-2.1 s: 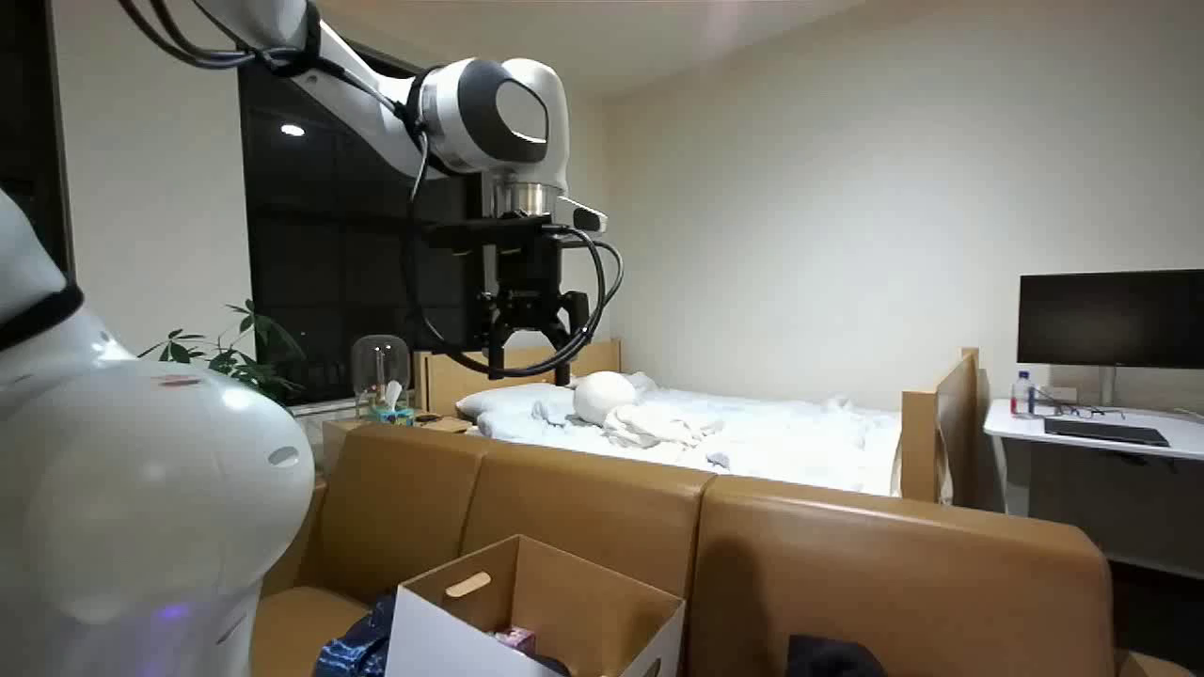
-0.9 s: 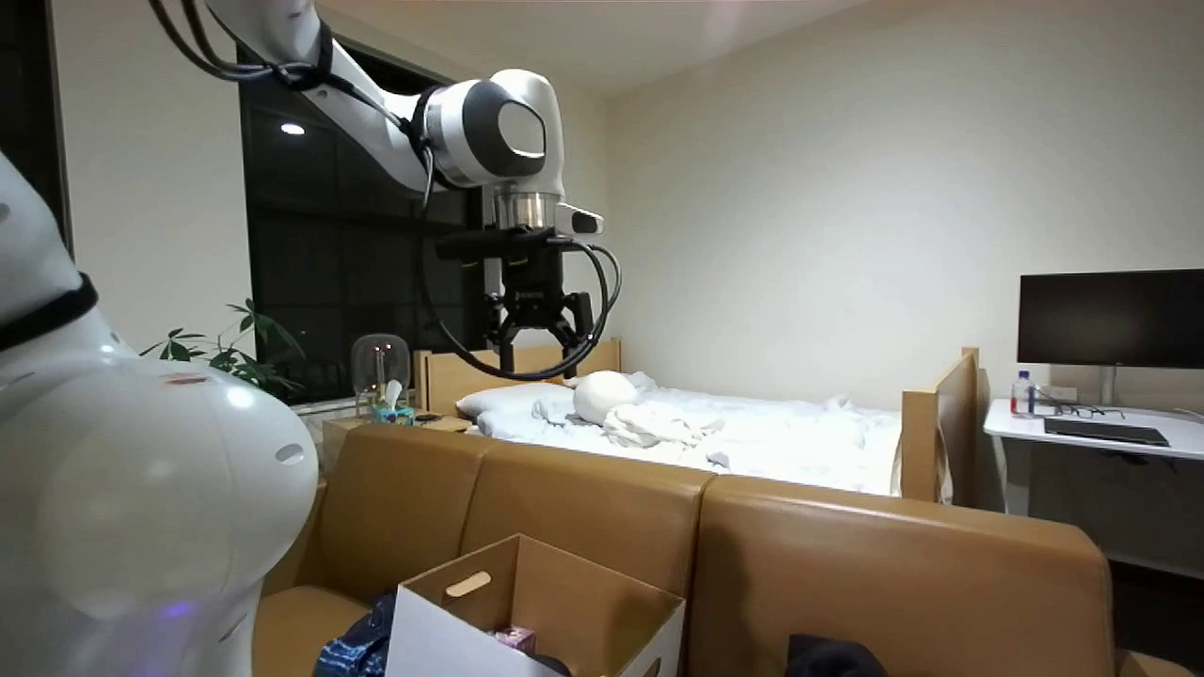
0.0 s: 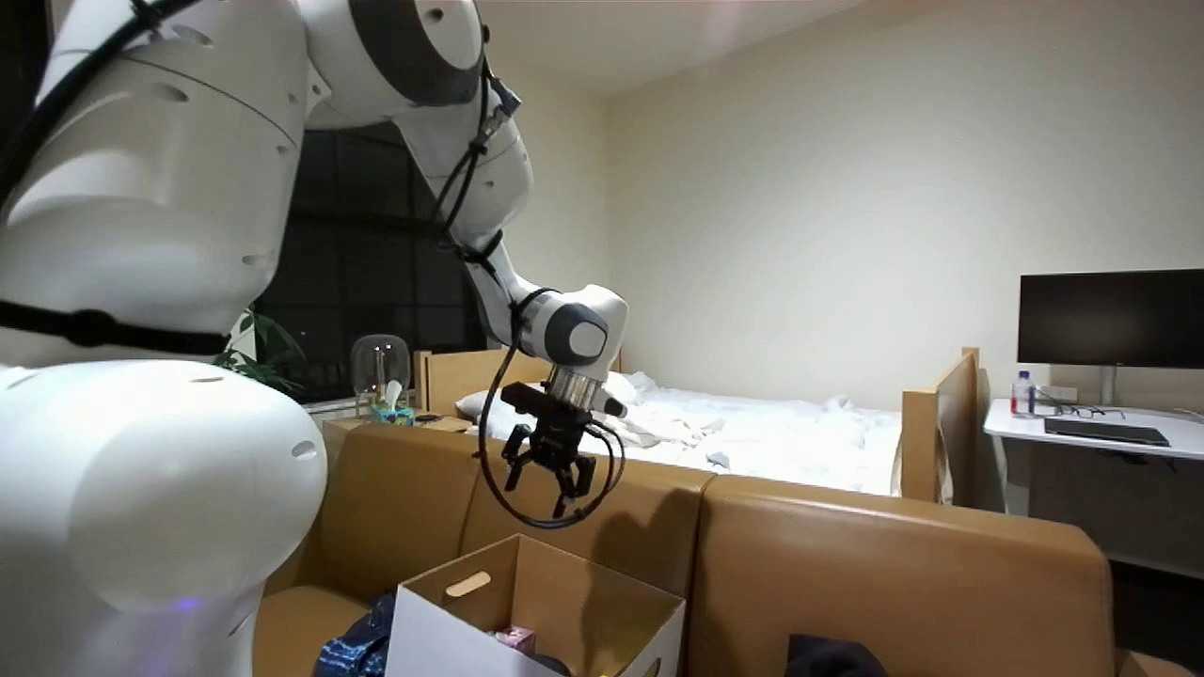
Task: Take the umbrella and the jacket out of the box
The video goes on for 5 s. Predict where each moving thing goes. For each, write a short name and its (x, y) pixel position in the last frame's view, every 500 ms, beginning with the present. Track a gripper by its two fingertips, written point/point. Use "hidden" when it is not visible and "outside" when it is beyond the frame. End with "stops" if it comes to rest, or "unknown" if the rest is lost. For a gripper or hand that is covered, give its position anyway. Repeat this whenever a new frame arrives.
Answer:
gripper: (555, 516)/(511, 492) (556, 527)/(513, 501) (578, 532)/(537, 506) (573, 576)/(536, 548) (561, 621)/(523, 592) (545, 624)/(505, 599) (528, 637)/(489, 611) (532, 635)/(493, 610) (534, 657)/(496, 630) (511, 674)/(473, 644) (507, 672)/(472, 646)

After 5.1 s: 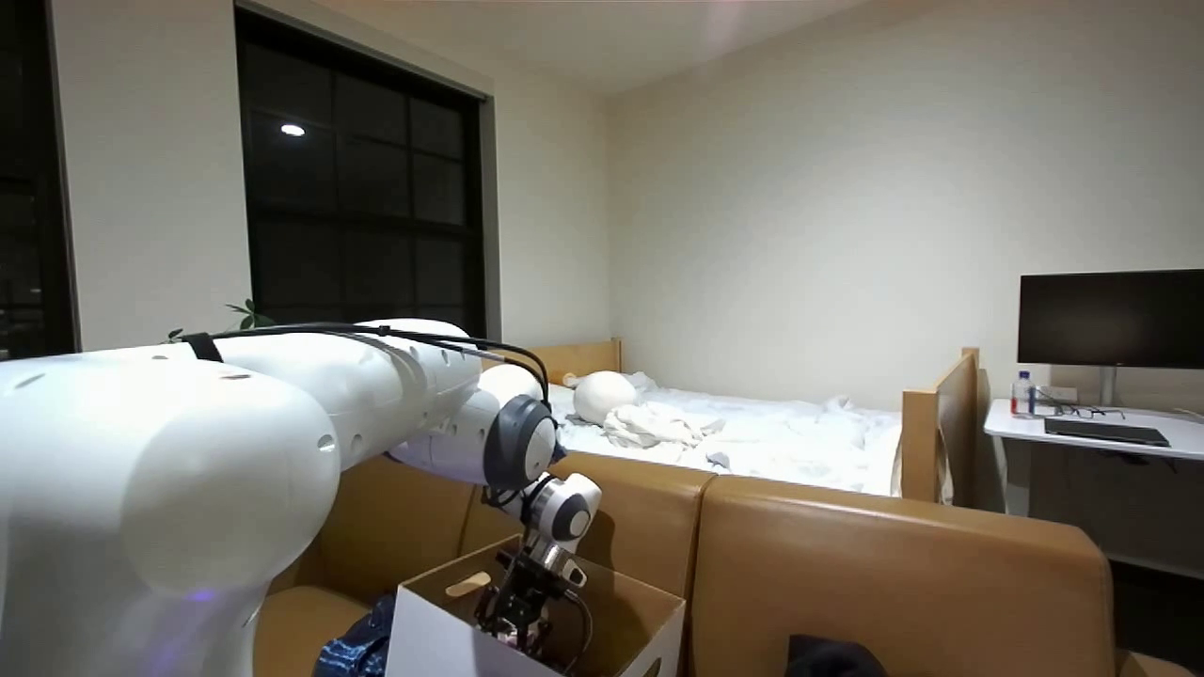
gripper: (506, 672)/(475, 649) (498, 670)/(486, 662) (492, 668)/(491, 667) (490, 668)/(489, 667) (466, 658)/(465, 658) (457, 648)/(456, 648) (511, 632)/(499, 623) (531, 650)/(502, 628) (530, 675)/(496, 647) outside/(479, 649) outside/(487, 663)

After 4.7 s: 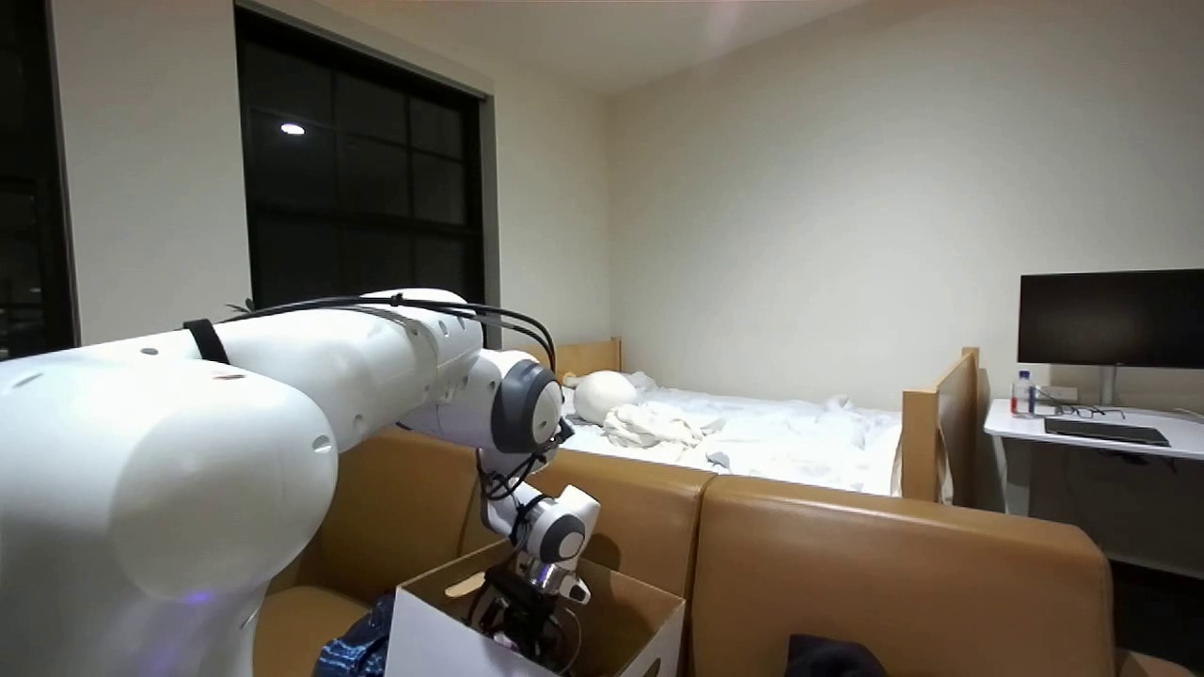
folded clear umbrella with white handle: hidden hidden hidden hidden hidden hidden (489, 661) (509, 646) (530, 628) (555, 601) (579, 574)
gripper: outside/(482, 660) outside/(479, 664) outside/(457, 675) outside outside (460, 670)/(459, 670) (475, 666)/(473, 665) (514, 661)/(513, 661) (529, 639)/(528, 639) (563, 614)/(563, 614) (593, 550)/(593, 550)

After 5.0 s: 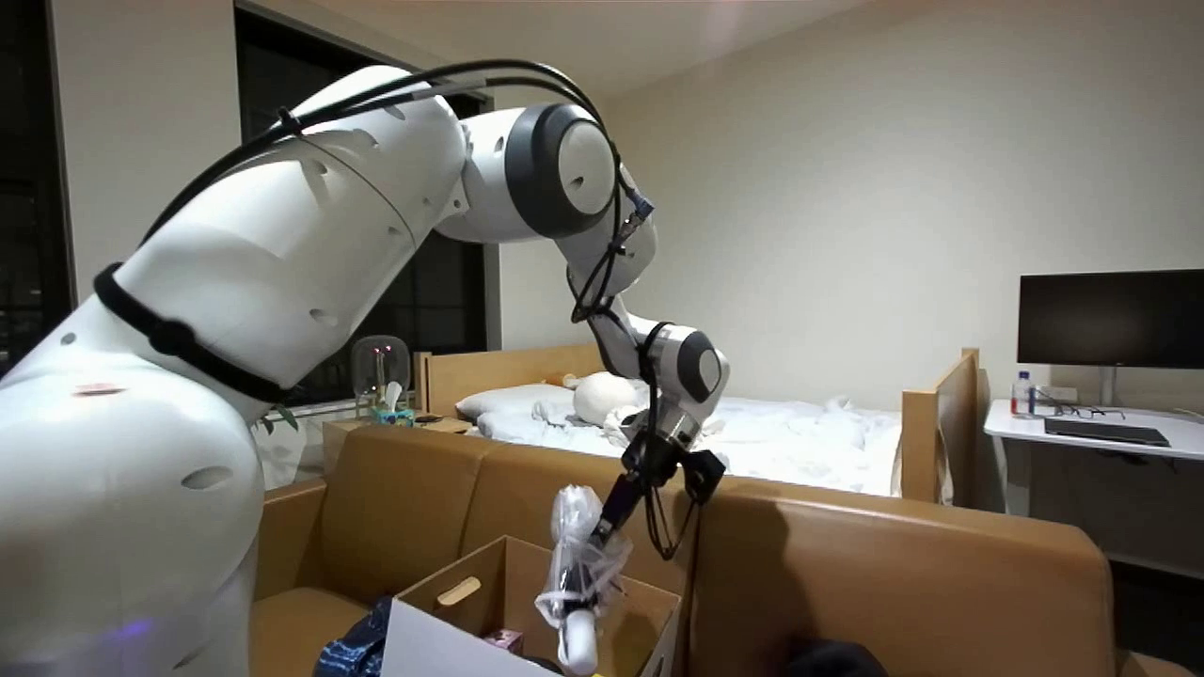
folded clear umbrella with white handle: (579, 574) (645, 563) (705, 542) (713, 515) (747, 506) (838, 550) (913, 610) hidden hidden hidden hidden
black cloth: (831, 660) (831, 660) (831, 660) (831, 660) (831, 660) (831, 660) (831, 660) (823, 663) (811, 667) (800, 671) (798, 671)
gripper: (593, 550)/(593, 550) (657, 527)/(657, 526) (716, 504)/(716, 503) (718, 481)/(717, 480) (735, 476)/(734, 475) (813, 523)/(812, 522) (893, 547)/(888, 542) (935, 523)/(899, 487) (936, 521)/(891, 462) (779, 522)/(751, 474) (639, 472)/(620, 443)

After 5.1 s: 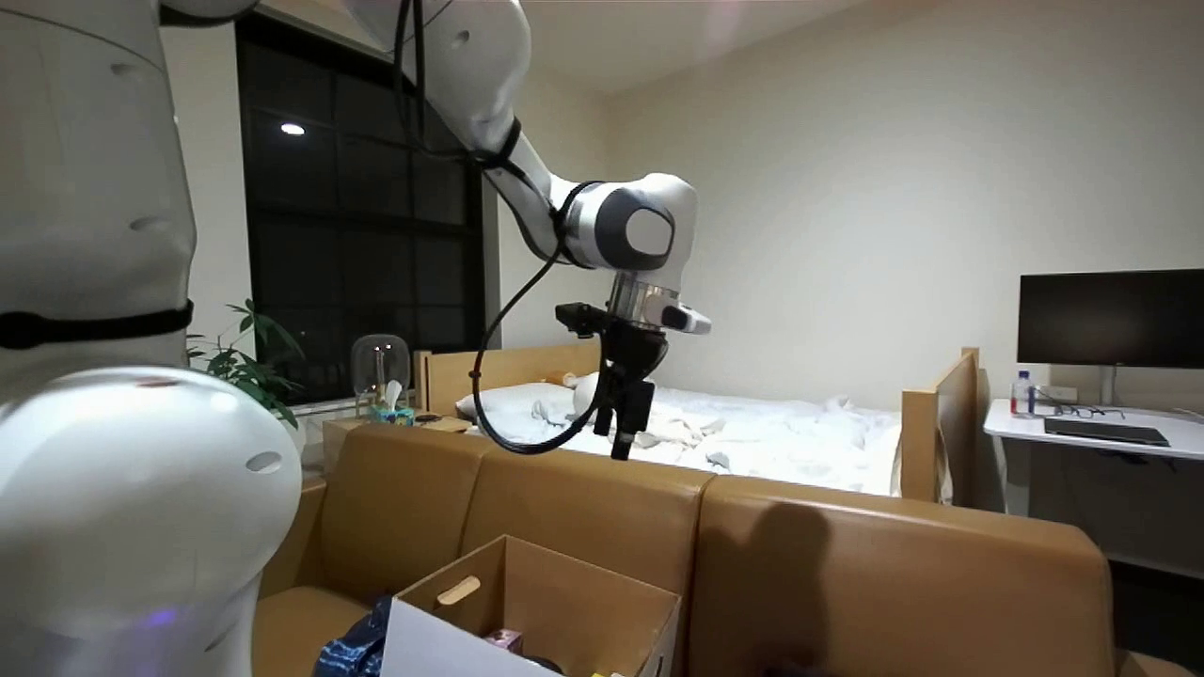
gripper: (620, 460)/(603, 438) (587, 442)/(556, 426) (553, 480)/(508, 465) (538, 500)/(488, 486) (524, 558)/(478, 535) (552, 596)/(512, 567) (552, 597)/(512, 568) (554, 597)/(515, 568) (554, 588)/(516, 558) (570, 585)/(536, 554) (611, 593)/(581, 561)

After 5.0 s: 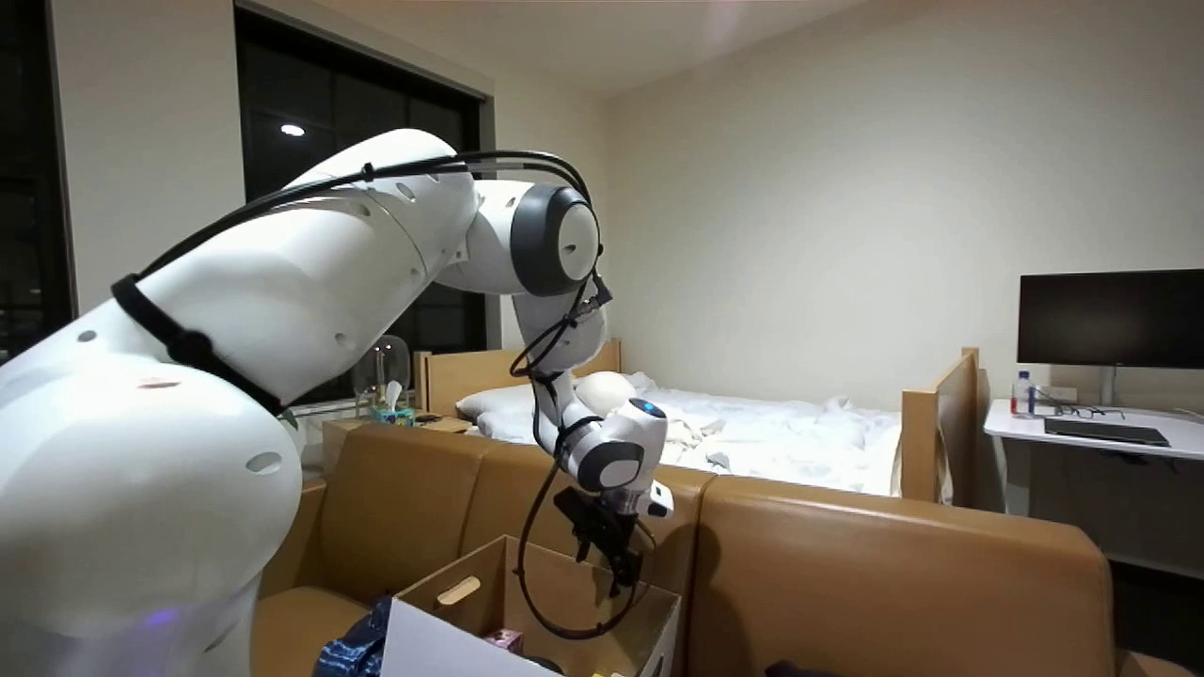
gripper: (611, 593)/(581, 561) (630, 630)/(604, 602) (619, 642)/(592, 618) (617, 650)/(592, 625) (589, 670)/(575, 639) outside/(583, 644) outside/(609, 641) outside/(629, 659) outside/(643, 672) outside outside

